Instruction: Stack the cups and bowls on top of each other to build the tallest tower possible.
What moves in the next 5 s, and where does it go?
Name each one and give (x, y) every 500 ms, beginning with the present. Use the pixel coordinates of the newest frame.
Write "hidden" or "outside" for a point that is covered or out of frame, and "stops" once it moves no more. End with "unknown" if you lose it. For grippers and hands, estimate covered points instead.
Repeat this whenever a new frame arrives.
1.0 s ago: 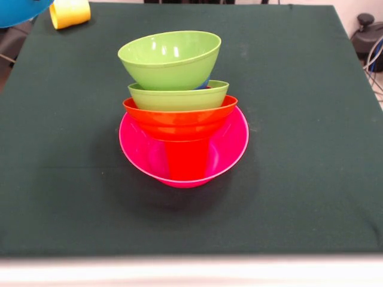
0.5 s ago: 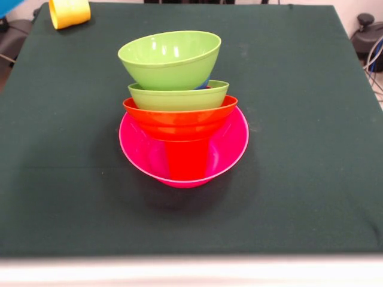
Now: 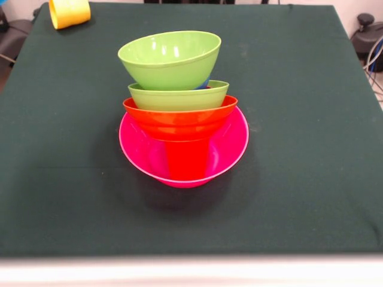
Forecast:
large blue bowl: (1, 1) (5, 3) (21, 3) (57, 2) (72, 1) hidden hidden hidden hidden hidden hidden

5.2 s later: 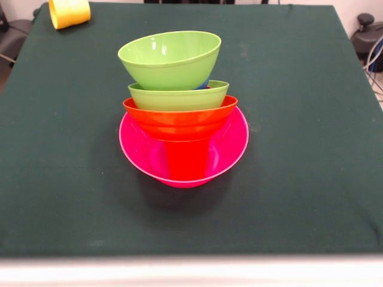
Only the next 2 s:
large blue bowl: hidden (72, 1) (80, 2) (90, 3) (102, 2)

